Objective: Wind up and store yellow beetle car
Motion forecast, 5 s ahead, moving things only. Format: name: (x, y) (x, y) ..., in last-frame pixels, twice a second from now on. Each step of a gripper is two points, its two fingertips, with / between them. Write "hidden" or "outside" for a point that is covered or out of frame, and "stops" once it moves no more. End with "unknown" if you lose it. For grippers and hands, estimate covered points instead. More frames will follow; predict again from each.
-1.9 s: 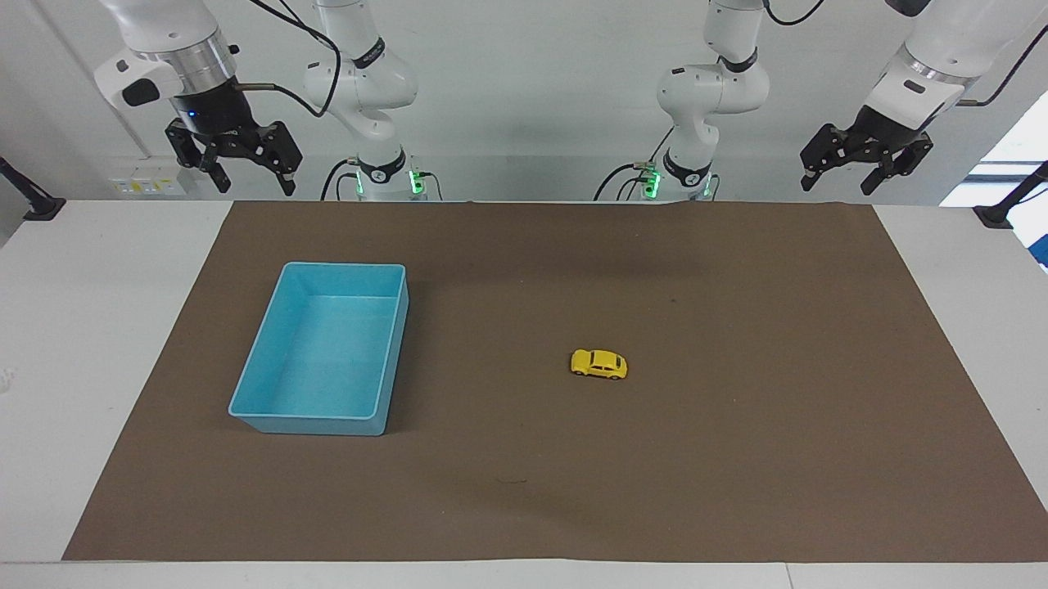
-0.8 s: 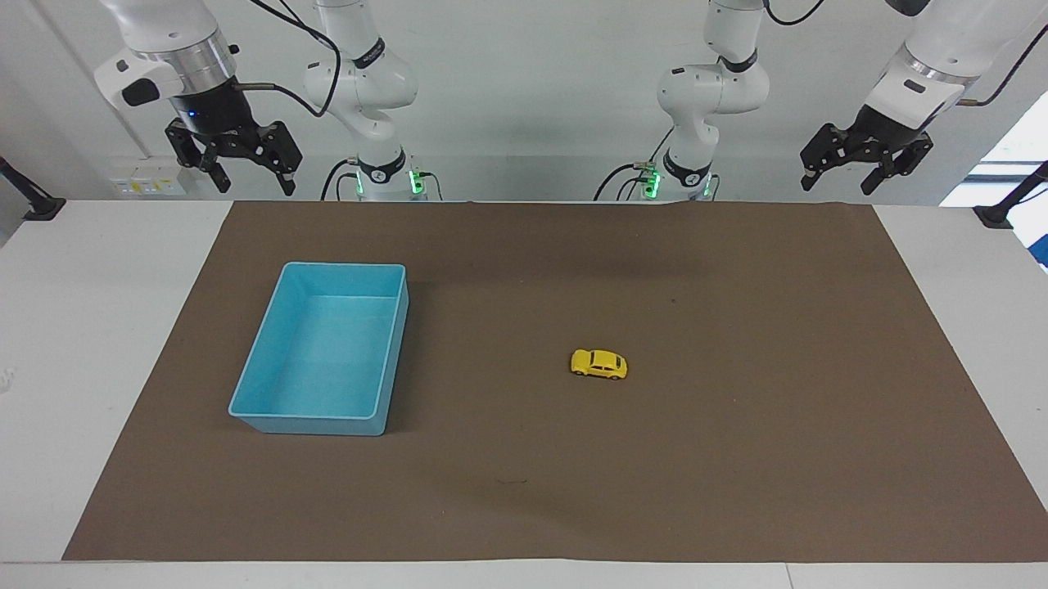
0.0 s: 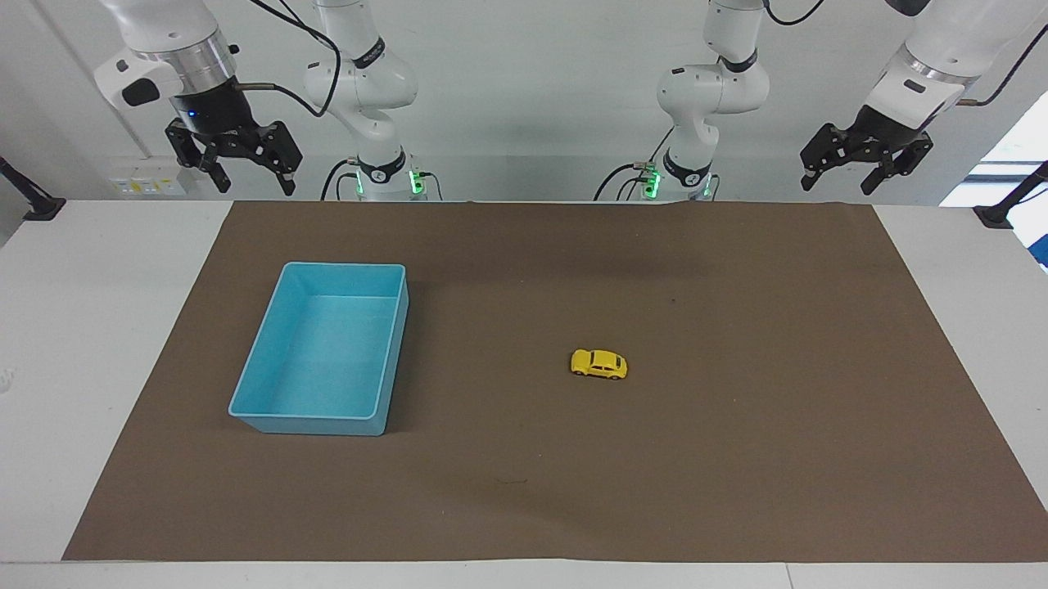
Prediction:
robot's left gripper: (809, 186)/(864, 190) (809, 186)/(864, 190) (811, 186)/(866, 190) (812, 186)/(867, 189) (814, 188)/(868, 189) (813, 188)/(867, 189) (813, 188)/(867, 189) (813, 188)/(867, 189) (816, 191)/(870, 191) (786, 226)/(833, 215) (759, 269)/(789, 243)

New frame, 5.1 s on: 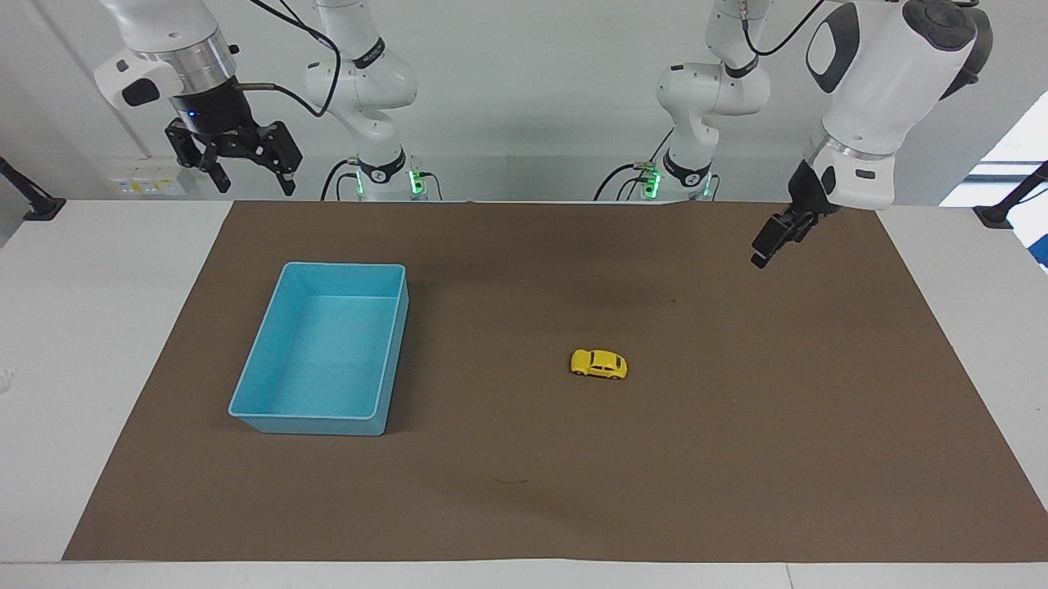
robot's left gripper: (758, 278)/(782, 248) (719, 319)/(722, 280) (693, 339)/(686, 297) (656, 366)/(644, 324) (611, 372)/(601, 331) (607, 376)/(600, 336) (608, 378)/(600, 338) (607, 379)/(599, 341) (604, 372)/(600, 352) stops

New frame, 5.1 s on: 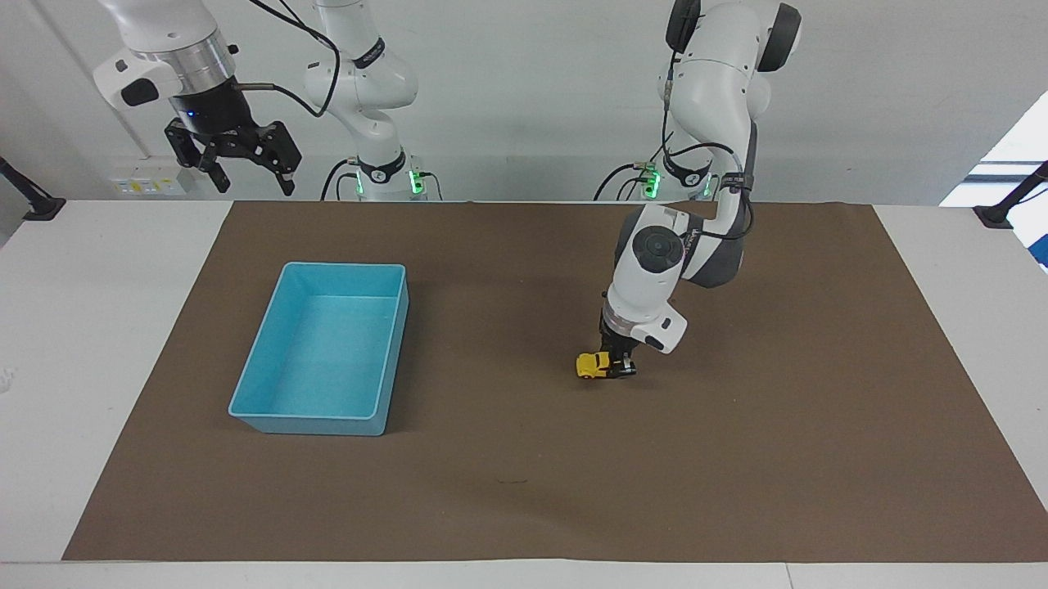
yellow toy beetle car: (604, 365) (628, 367) (649, 369) (660, 370) (662, 371) (607, 373) (529, 374) (444, 378) (419, 380) stops
robot's left gripper: (610, 373)/(605, 354) (634, 375)/(627, 356) (657, 376)/(650, 357) (674, 378)/(667, 358) (683, 383)/(674, 359) (703, 395)/(685, 355) (704, 395)/(686, 355) (705, 397)/(687, 356) (711, 393)/(696, 351) (728, 380)/(716, 338) (767, 351)/(758, 309)

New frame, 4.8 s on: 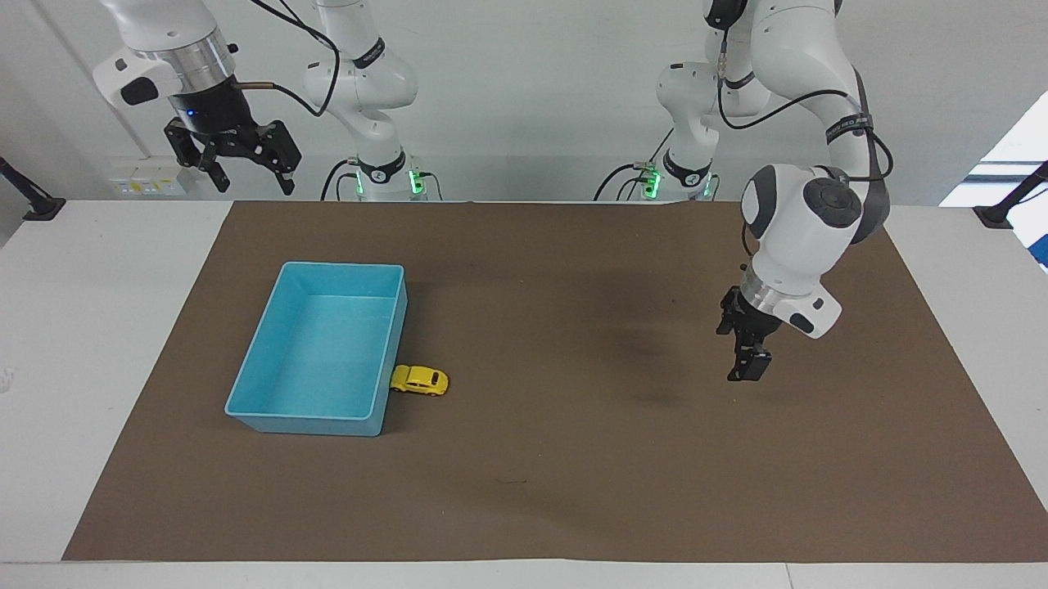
robot's left gripper: (756, 361)/(745, 319) (774, 332)/(773, 293) (775, 306)/(794, 275) (782, 283)/(817, 263) (778, 260)/(824, 252) (787, 226)/(838, 223) (803, 193)/(857, 191) (799, 192)/(854, 190) (810, 192)/(864, 189) stops
robot's right gripper: (233, 188)/(295, 188) (250, 207)/(313, 193) (272, 227)/(328, 200) (297, 259)/(342, 224) (332, 288)/(368, 248) (356, 318)/(384, 277) (376, 336)/(401, 294) (398, 363)/(418, 321) (406, 383)/(423, 341) (415, 389)/(430, 348) (416, 396)/(429, 356)

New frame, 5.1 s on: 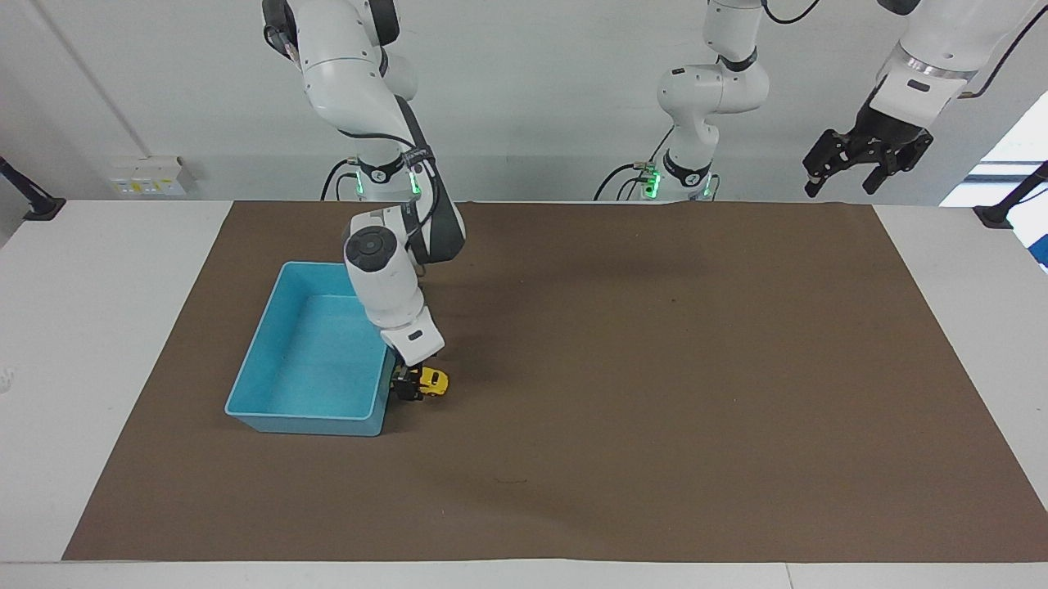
yellow toy beetle car: (419, 380) (419, 381) (421, 383) (427, 381) (430, 373) (401, 337) (350, 325) (327, 317) (321, 323) (325, 331) (331, 342)
robot's right gripper: (416, 398)/(429, 359) (418, 397)/(427, 366) (422, 393)/(427, 374) (428, 391)/(433, 372) (432, 374)/(438, 353) (399, 350)/(407, 329) (350, 337)/(357, 315) (323, 326)/(328, 306) (323, 333)/(328, 314) (327, 339)/(331, 321) (334, 350)/(338, 332)

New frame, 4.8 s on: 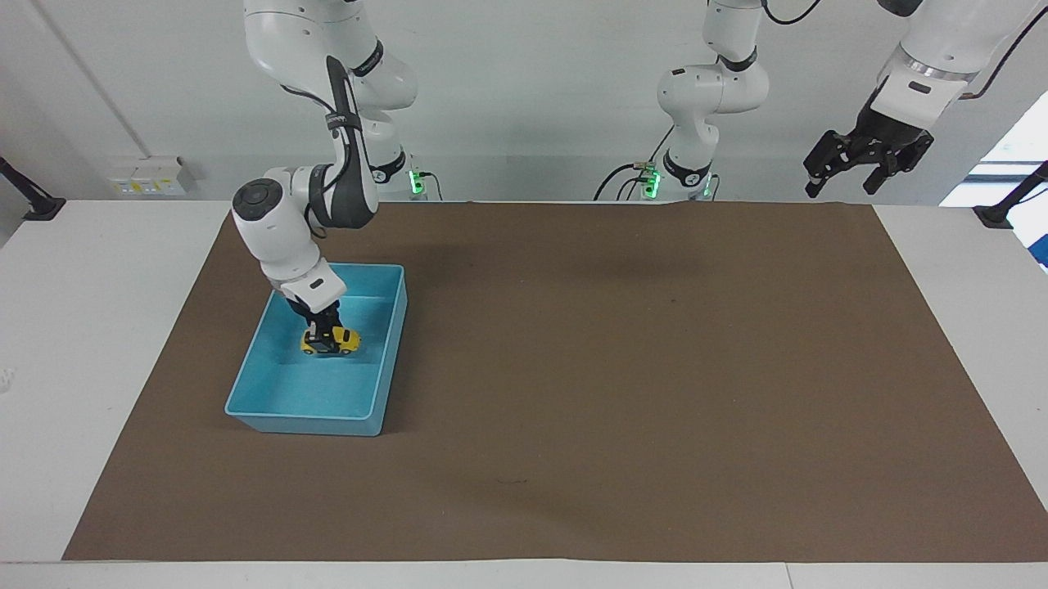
robot's right gripper: (333, 348)/(336, 330) (336, 355)/(339, 337) (337, 356)/(340, 339) (338, 356)/(341, 339) (334, 363)/(340, 327) (328, 365)/(335, 327) (320, 364)/(330, 324) (309, 358)/(323, 316) (295, 354)/(313, 311) (261, 322)/(291, 281) (240, 285)/(290, 251)

